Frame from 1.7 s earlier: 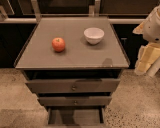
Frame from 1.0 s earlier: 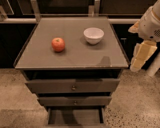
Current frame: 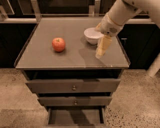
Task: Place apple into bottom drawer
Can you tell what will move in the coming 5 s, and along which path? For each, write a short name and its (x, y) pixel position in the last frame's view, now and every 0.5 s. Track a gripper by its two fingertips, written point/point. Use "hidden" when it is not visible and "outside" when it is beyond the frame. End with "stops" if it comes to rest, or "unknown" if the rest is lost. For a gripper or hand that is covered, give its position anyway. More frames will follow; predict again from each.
robot gripper: (98, 57)/(95, 30) (93, 54)/(93, 27) (85, 51)/(84, 26) (75, 49)/(74, 28) (69, 49)/(68, 32) (65, 49)/(64, 34) (66, 48)/(66, 32) (66, 49)/(67, 31) (65, 54)/(66, 35) (64, 59)/(65, 39) (62, 61)/(62, 40)

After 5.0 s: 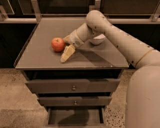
red apple: (58, 45) (58, 45) (57, 45) (56, 45) (56, 46) (56, 46) (58, 47) (63, 45) (73, 48) (81, 54) (87, 56)
robot gripper: (62, 61)/(62, 40) (59, 59)/(59, 38) (58, 58)/(57, 38) (57, 56)/(56, 40) (56, 55)/(56, 41) (56, 55)/(56, 42) (57, 55)/(57, 42) (63, 55)/(63, 41) (72, 61)/(72, 44) (78, 69)/(79, 49) (83, 72)/(86, 51)

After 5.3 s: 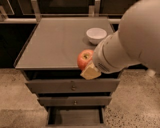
red apple: (88, 61) (92, 77) (92, 89) (94, 90) (96, 92) (100, 99) (101, 103) (100, 105) (100, 107) (99, 110) (99, 110)
robot gripper: (83, 76)/(86, 56) (87, 90)/(89, 72) (88, 100)/(90, 84) (89, 101)/(92, 86) (91, 102)/(94, 88) (95, 108)/(97, 95) (95, 112)/(98, 99) (95, 112)/(97, 101) (95, 112)/(96, 103) (94, 114)/(95, 106) (94, 114)/(96, 106)

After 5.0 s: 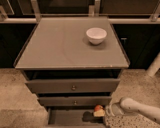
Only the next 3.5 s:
red apple: (99, 110) (100, 112) (100, 115) (99, 115) (97, 114) (97, 114) (97, 114) (94, 117)
robot gripper: (94, 114)/(96, 106) (95, 116)/(96, 109) (96, 117)/(97, 112) (94, 116)/(96, 111) (93, 116)/(94, 111) (93, 116)/(94, 111) (92, 116)/(94, 111) (90, 115)/(93, 113)

